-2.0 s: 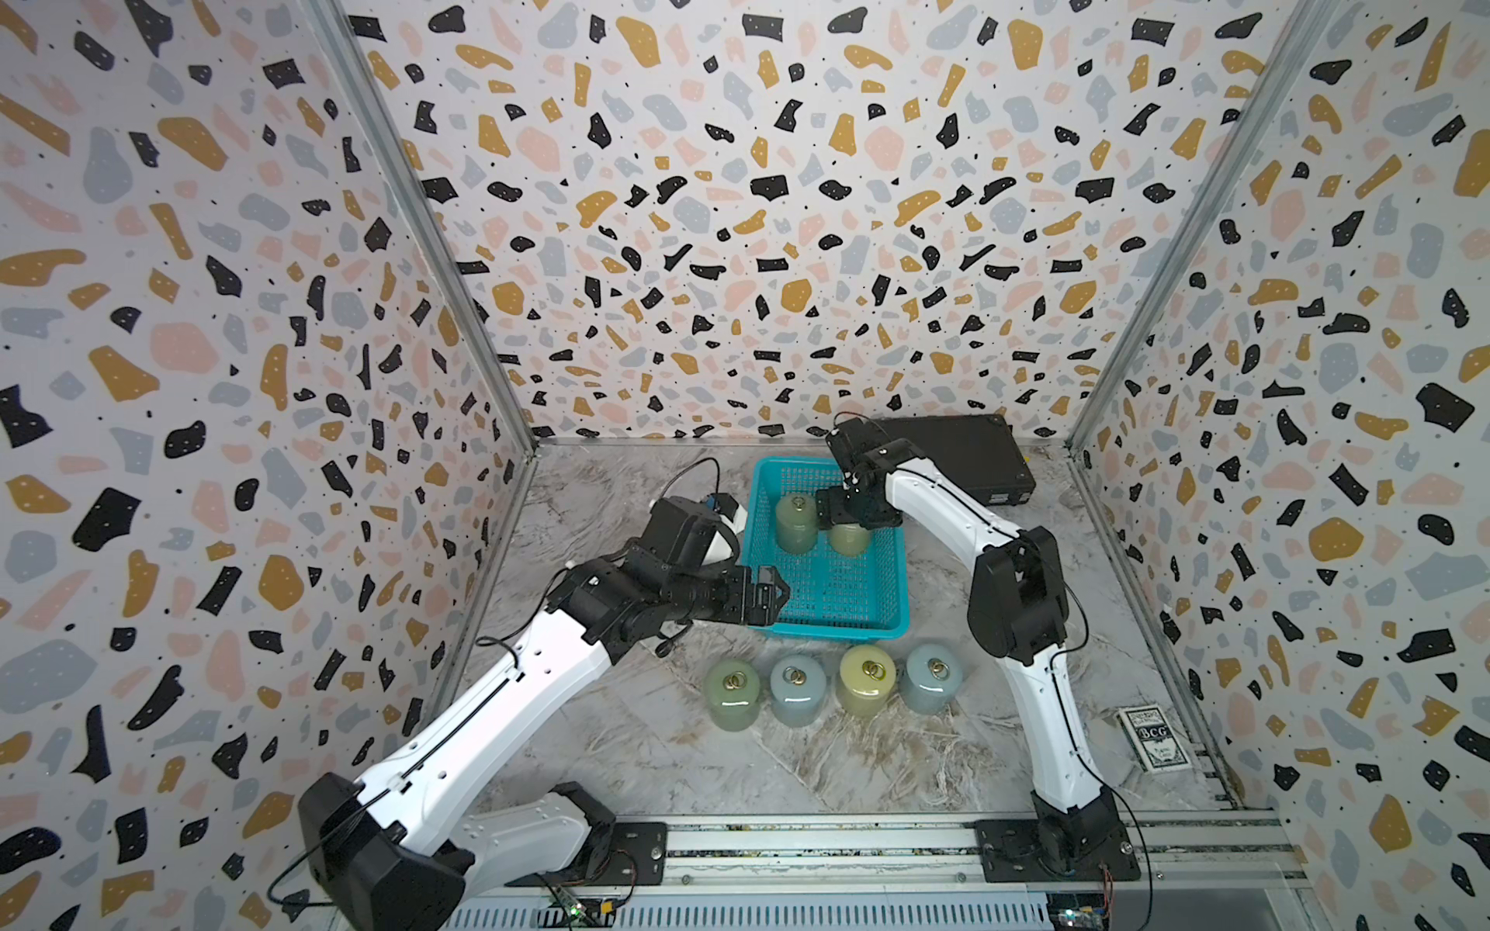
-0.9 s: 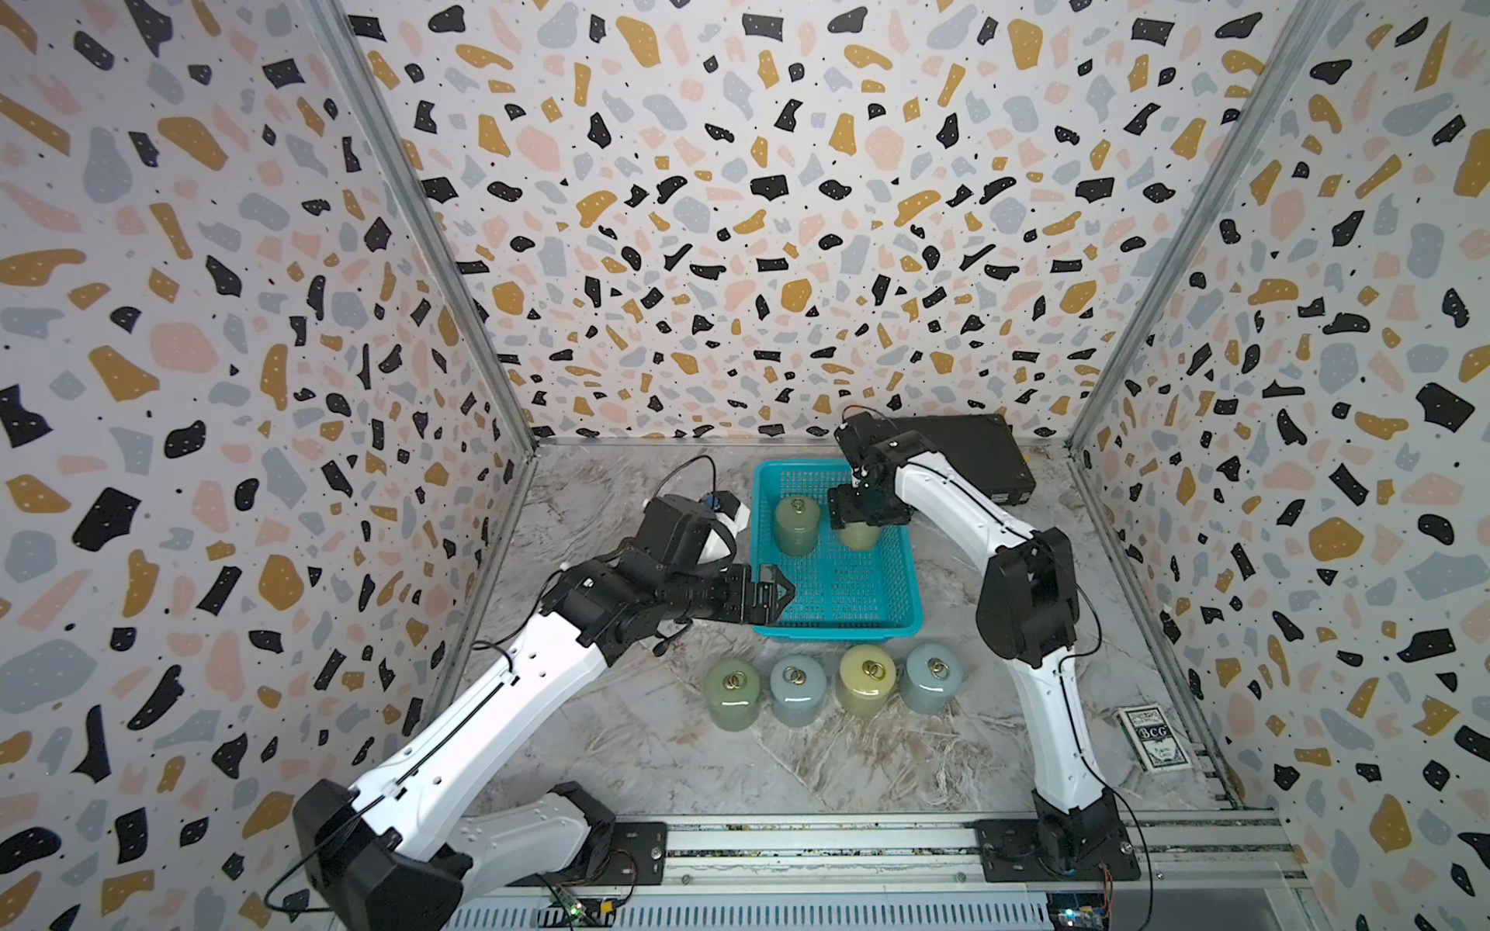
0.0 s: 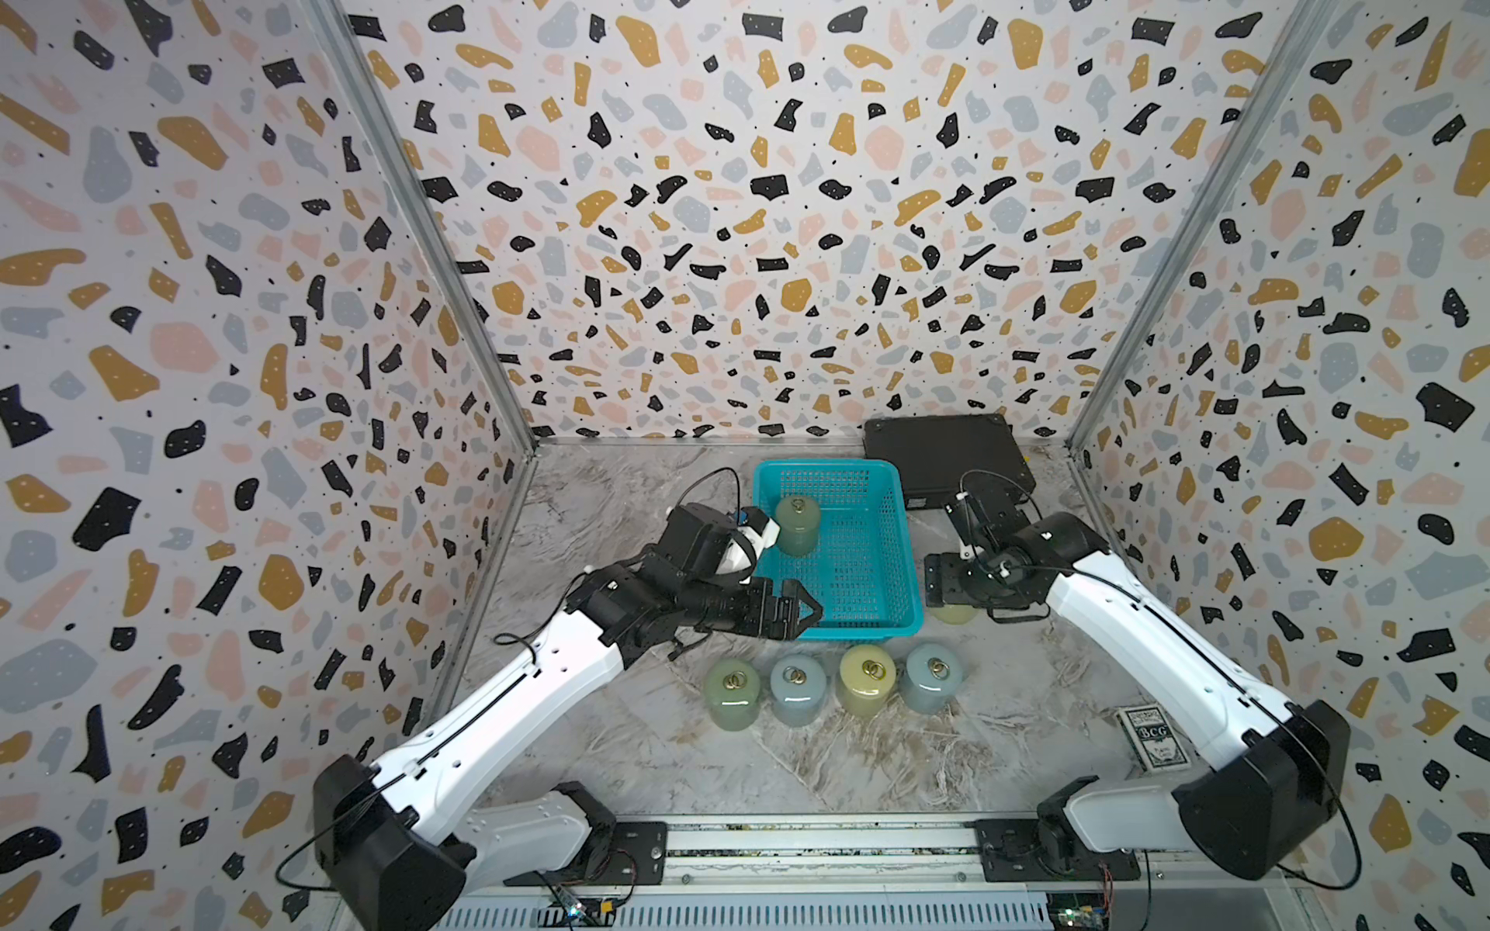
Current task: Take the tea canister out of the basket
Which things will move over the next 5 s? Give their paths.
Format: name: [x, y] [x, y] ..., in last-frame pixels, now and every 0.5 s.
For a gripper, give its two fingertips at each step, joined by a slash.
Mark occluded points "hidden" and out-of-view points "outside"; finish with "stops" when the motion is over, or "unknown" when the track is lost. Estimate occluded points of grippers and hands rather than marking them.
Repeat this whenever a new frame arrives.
yellow tea canister: [952, 594] [994, 656] [994, 684] stops
robot's left gripper: [771, 606]/[820, 612] [786, 610]/[836, 617] [789, 610]/[839, 617] [788, 609]/[839, 617] [784, 605]/[836, 612] [783, 562]/[840, 567] [778, 528]/[830, 528] [777, 508]/[824, 511] [776, 511]/[823, 515] stops
robot's right gripper: [931, 587]/[989, 590] [976, 652]/[1036, 665] [966, 677]/[1022, 695] [964, 678]/[1023, 696] [964, 668]/[1029, 687] [950, 619]/[1012, 629] [919, 590]/[969, 592] [912, 580]/[959, 579] stops

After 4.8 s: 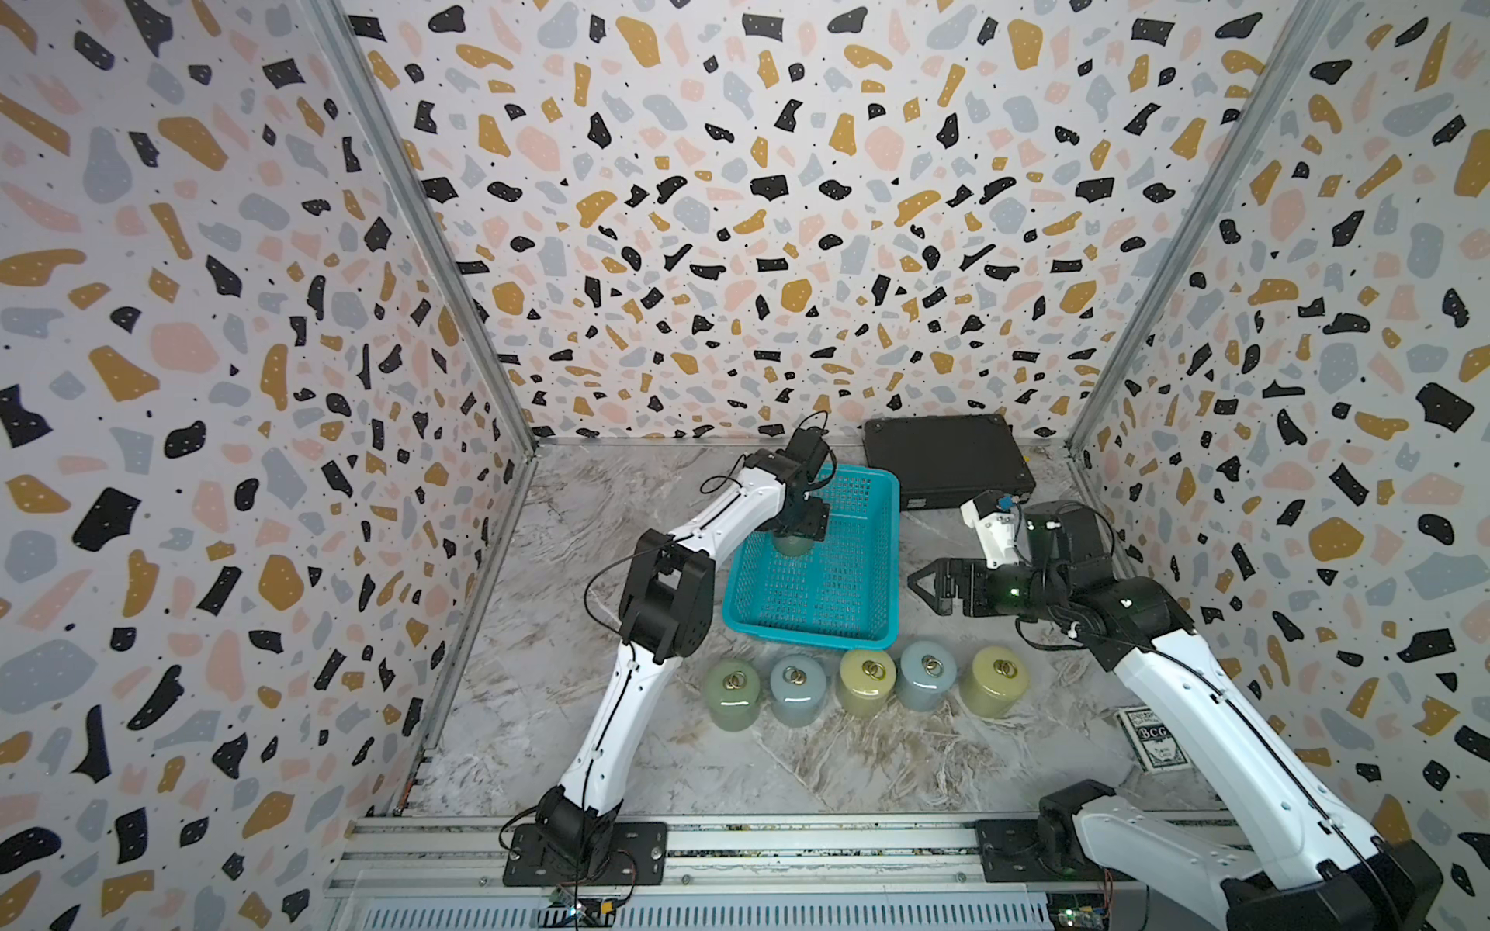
green tea canister: [794, 531] [794, 517] hidden hidden hidden [673, 691] stops
robot's left gripper: [777, 519]/[818, 524] [780, 503]/[823, 507] [735, 517]/[785, 520] [665, 589]/[719, 588] [643, 657]/[696, 652] [649, 691]/[698, 682] [655, 692]/[704, 682] [653, 693]/[707, 681] [652, 658]/[713, 645] [624, 574]/[689, 561] [548, 599]/[605, 571]
robot's right gripper: [909, 581]/[957, 580] [905, 581]/[952, 581] [869, 597]/[912, 588] [812, 616]/[855, 601] [793, 621]/[837, 602] [792, 625]/[837, 605] [792, 625]/[837, 605] [792, 624]/[837, 604] [801, 612]/[851, 593] [908, 553]/[976, 545] [1021, 571]/[1088, 578]

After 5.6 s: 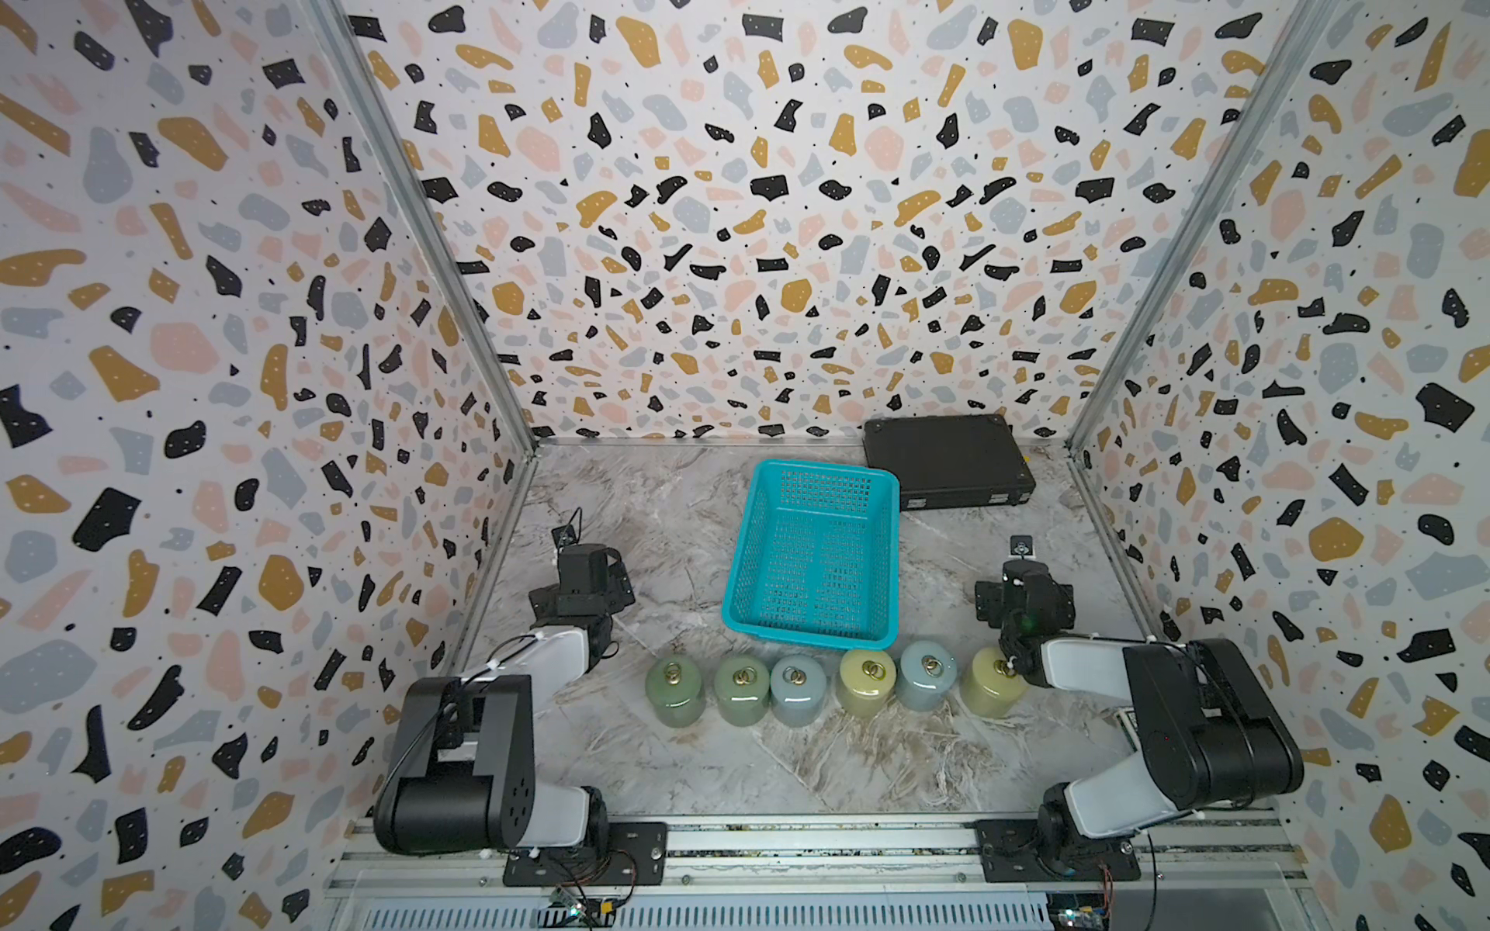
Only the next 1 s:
robot's left gripper: [550, 591]/[605, 570] [579, 571]/[635, 562] [585, 584]/[641, 578]

